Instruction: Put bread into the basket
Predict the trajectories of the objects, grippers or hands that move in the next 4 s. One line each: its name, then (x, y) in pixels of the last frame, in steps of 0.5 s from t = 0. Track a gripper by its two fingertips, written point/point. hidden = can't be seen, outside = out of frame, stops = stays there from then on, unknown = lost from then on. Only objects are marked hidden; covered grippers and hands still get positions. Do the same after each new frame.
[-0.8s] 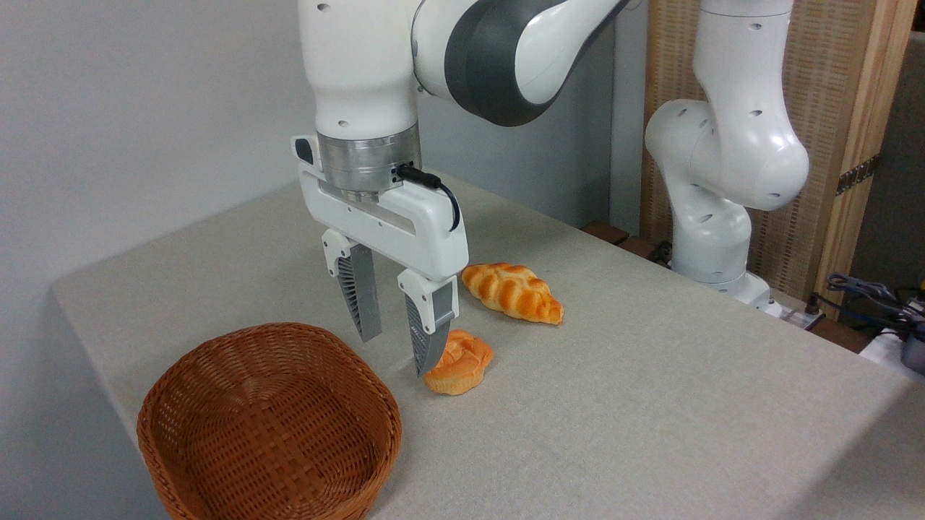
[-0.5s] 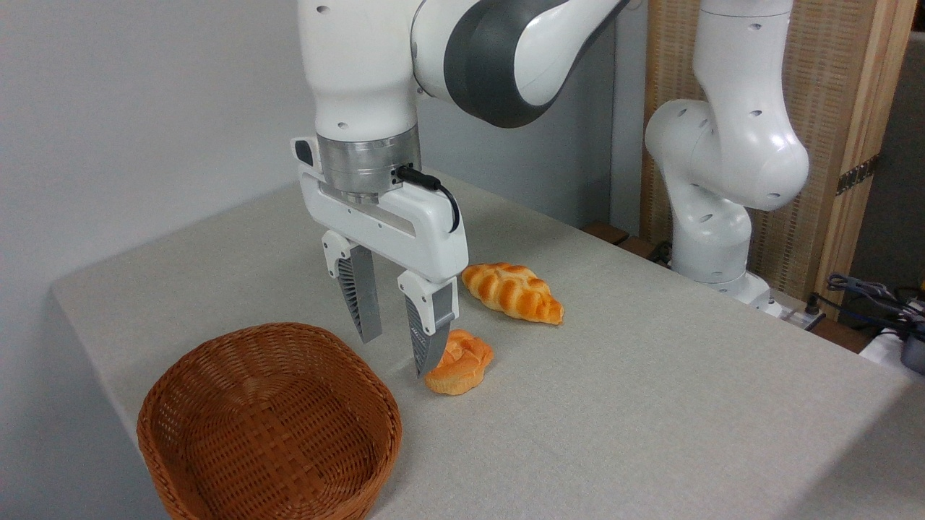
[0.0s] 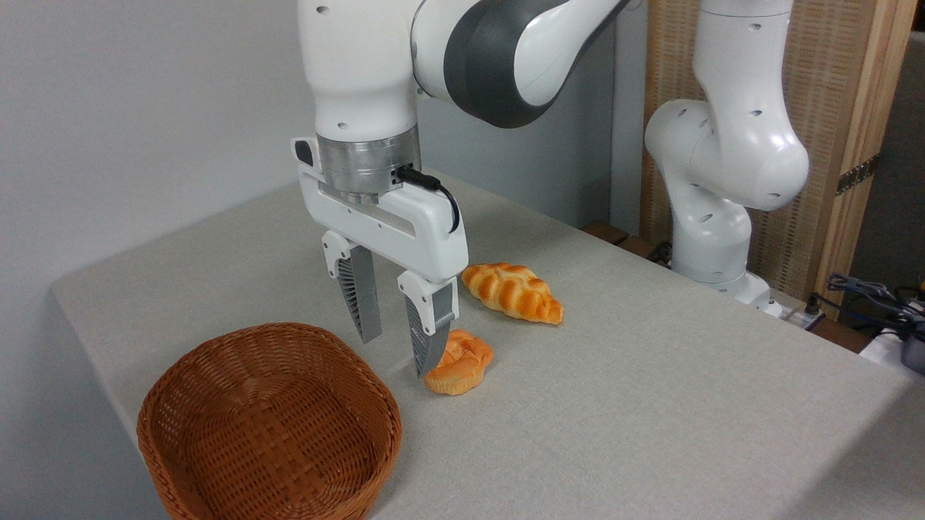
round orange bread roll: (457, 361) (457, 361) (457, 361) (456, 360) (452, 357) (444, 355) (399, 348) (360, 361) (334, 400)
white robot gripper with gray fingers: (373, 339)/(422, 376) (373, 339)/(422, 376) (390, 342)/(437, 378) (413, 344)/(456, 380) (434, 346)/(469, 377) (429, 346)/(454, 371) (387, 337)/(412, 362) (345, 348)/(373, 380) (325, 356)/(361, 398)

